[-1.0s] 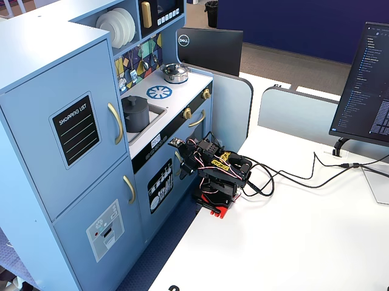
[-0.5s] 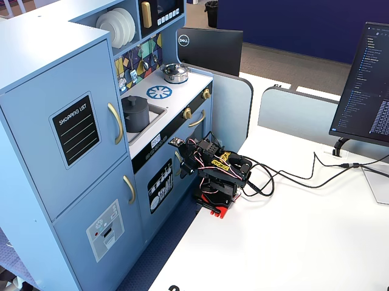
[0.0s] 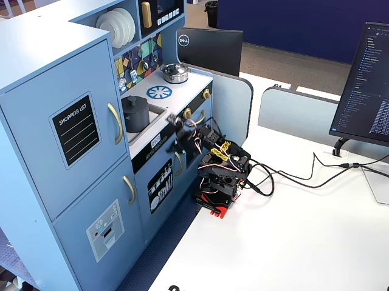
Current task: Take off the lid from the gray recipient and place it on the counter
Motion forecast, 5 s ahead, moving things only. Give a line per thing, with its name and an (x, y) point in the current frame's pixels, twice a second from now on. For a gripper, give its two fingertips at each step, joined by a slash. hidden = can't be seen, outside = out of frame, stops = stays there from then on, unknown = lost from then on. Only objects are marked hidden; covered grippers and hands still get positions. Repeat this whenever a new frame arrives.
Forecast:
gray pot lid: (133, 104) (133, 104) (133, 104) (133, 104) (133, 103) (133, 103) (133, 102) (141, 85) (172, 79) (171, 90) (169, 96)
black robot gripper: (166, 152)/(168, 149) (147, 114)/(153, 109) (134, 109)/(144, 100) (129, 108)/(139, 100) (127, 107)/(135, 99) (126, 105)/(133, 99) (125, 104)/(131, 99) (135, 84)/(139, 81) (168, 78)/(173, 75) (167, 88)/(171, 85) (164, 94)/(169, 92)

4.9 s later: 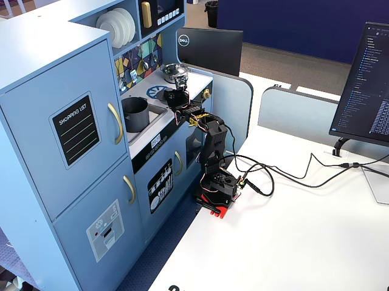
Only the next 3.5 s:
black robot gripper: (164, 93)/(169, 91) (164, 98)/(169, 95) (159, 95)/(171, 93) (160, 96)/(174, 93) (160, 89)/(174, 86) (165, 100)/(173, 98) (168, 160)/(171, 158) (181, 179)/(182, 176)

